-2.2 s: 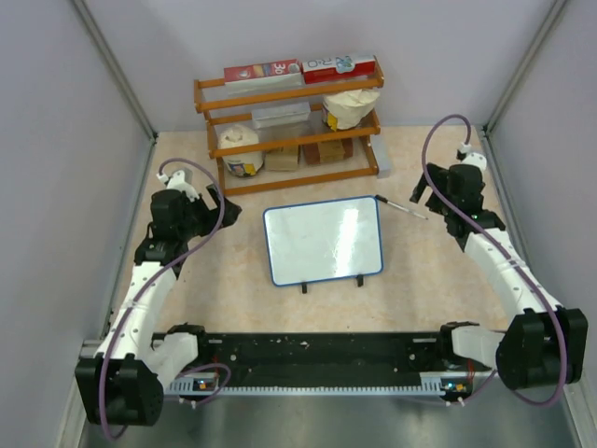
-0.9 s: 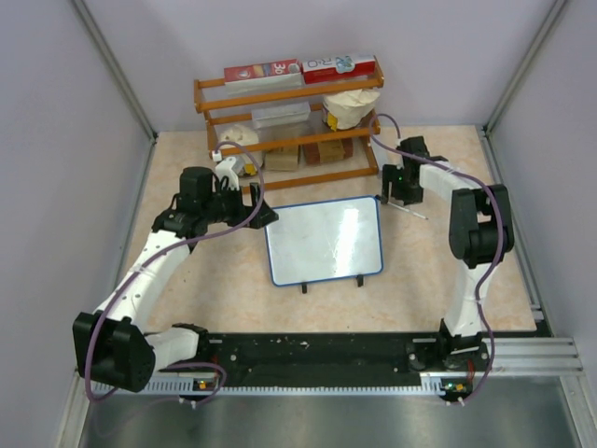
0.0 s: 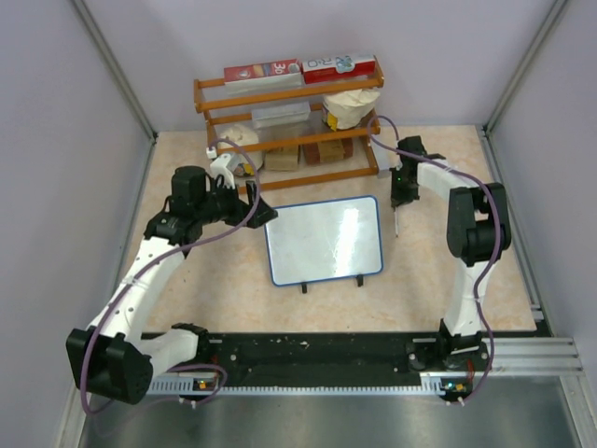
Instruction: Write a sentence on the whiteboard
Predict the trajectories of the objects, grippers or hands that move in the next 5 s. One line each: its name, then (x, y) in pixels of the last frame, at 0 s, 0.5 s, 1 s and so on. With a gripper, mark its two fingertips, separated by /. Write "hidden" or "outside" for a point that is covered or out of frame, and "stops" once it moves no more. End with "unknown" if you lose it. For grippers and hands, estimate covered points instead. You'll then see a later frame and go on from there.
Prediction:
black and white marker: (396, 213) (400, 214) (404, 216) (392, 223) (389, 215) (374, 214) (360, 227) (358, 238) (358, 240) (359, 241) (366, 238)
robot's left gripper: (252, 209)/(276, 213) (263, 197)/(287, 205) (307, 229)/(327, 243) (348, 249)/(362, 261) (383, 248)/(384, 250) (365, 246)/(365, 246) (342, 260)/(342, 260) (341, 265)/(341, 265) (341, 267)/(341, 267) (341, 269)/(341, 269) (330, 248)/(341, 277)
robot's right gripper: (393, 206)/(394, 206) (402, 198)/(403, 198) (408, 199)/(409, 199) (389, 220)/(389, 220) (390, 211)/(390, 211) (373, 212)/(388, 208) (363, 239)/(366, 220) (346, 254)/(345, 242) (344, 251)/(343, 245) (343, 249)/(343, 248) (347, 247)/(348, 247)

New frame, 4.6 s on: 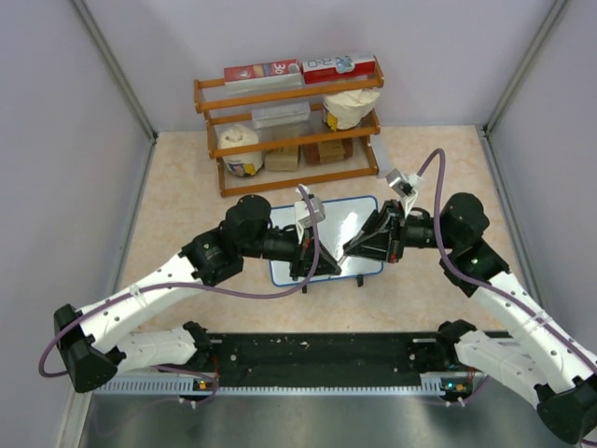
black and white marker: (359, 241) (367, 238) (376, 235) (380, 233) (380, 233) (376, 232) stops
robot's left gripper: (340, 270)/(340, 270) (325, 246)/(337, 274) (284, 239)/(303, 250) (264, 247)/(286, 252) (261, 253)/(284, 258) (262, 268)/(283, 273) (270, 293)/(289, 296) (280, 295)/(295, 297) (283, 300)/(298, 302) stops
robot's right gripper: (343, 249)/(343, 248) (349, 245)/(349, 244) (365, 235)/(366, 234) (371, 232)/(372, 232) (371, 233)/(372, 232) (367, 233)/(368, 232) stops

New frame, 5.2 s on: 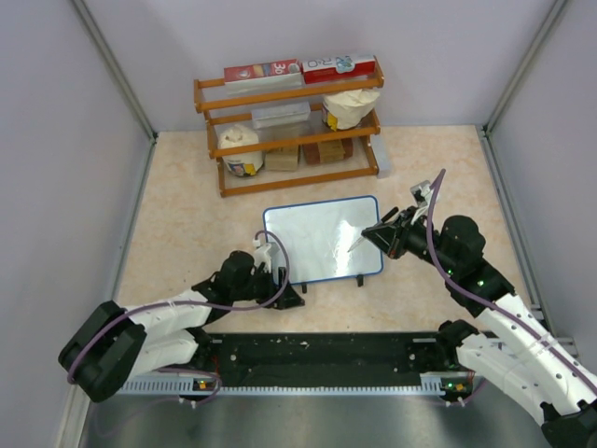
black and white marker: (373, 230) (374, 230) (374, 231) (374, 232) (373, 232) (371, 232) (369, 231) (367, 227) (363, 226) (349, 221) (333, 215)
robot's left gripper: (289, 300)/(304, 302) (302, 296)/(316, 299) (307, 296)/(321, 300) (309, 293)/(324, 297) (282, 276)/(305, 285) (251, 254)/(276, 254) (254, 241)/(272, 238) (267, 237)/(280, 235) (277, 235)/(283, 236) (282, 239)/(285, 241) (284, 242)/(285, 242)
robot's right gripper: (364, 230)/(365, 230) (365, 232)/(366, 231) (365, 232)/(366, 232) (366, 233)/(366, 233) (364, 234)/(365, 233) (363, 233)/(364, 233) (361, 233)/(362, 233) (359, 228)/(360, 228) (355, 227)/(355, 227) (346, 225)/(346, 225) (316, 224)/(317, 223)

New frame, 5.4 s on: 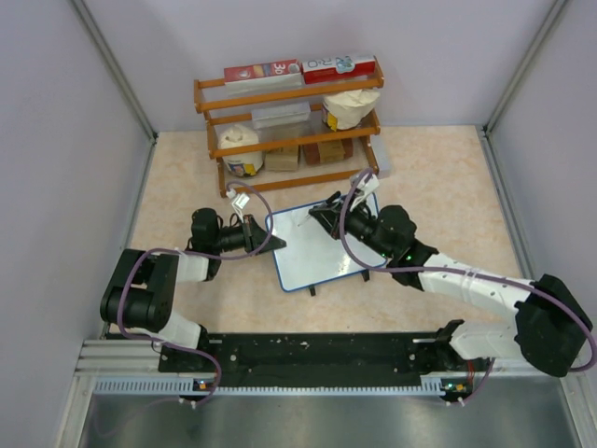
black and white marker: (319, 209) (312, 210) (309, 204) (309, 205) (311, 206) (308, 206) (307, 207) stops
robot's right gripper: (311, 209)/(312, 208) (304, 209)/(305, 208) (300, 201)/(301, 200) (302, 200)/(303, 199) (303, 201)/(304, 201) (301, 202)/(302, 201) (298, 205)/(299, 205) (299, 206)/(300, 205) (301, 206)/(302, 206) (302, 209)/(303, 208) (300, 213)/(301, 212)

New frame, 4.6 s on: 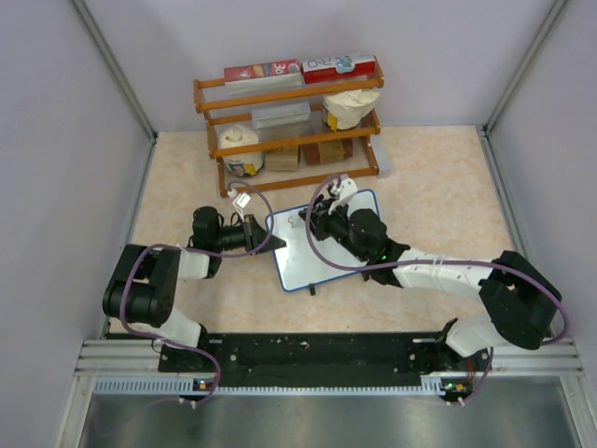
robot's right gripper: (301, 211)/(302, 210) (299, 213)/(300, 213) (298, 214)/(299, 213) (308, 199)/(309, 198) (308, 205)/(309, 204) (309, 204)/(310, 203) (308, 205)/(309, 204) (306, 203)/(307, 203) (303, 204)/(304, 204) (303, 208)/(304, 208) (302, 211)/(303, 210)

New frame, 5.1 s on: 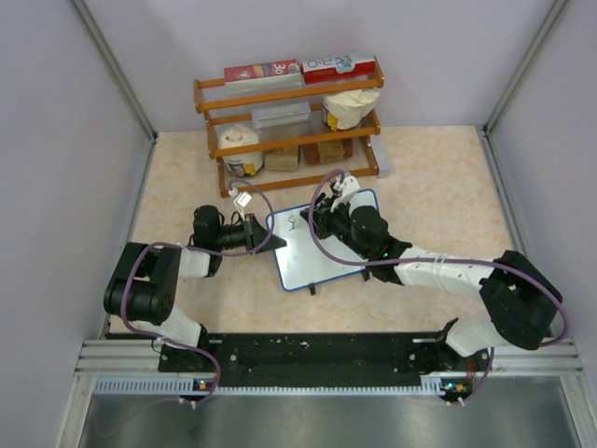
black and white marker: (311, 209) (311, 208) (312, 206) (313, 209) (314, 209) (316, 207) (317, 206) (319, 208) (323, 206) (323, 203) (320, 201)
robot's right gripper: (303, 211)/(304, 210) (304, 207)/(305, 207) (305, 206)/(306, 205) (307, 208)/(308, 208) (308, 211)/(309, 210) (311, 204)/(312, 204) (311, 204)/(312, 204) (312, 208)/(313, 208) (316, 207)/(317, 206) (317, 200)/(318, 200) (313, 200)/(314, 200)

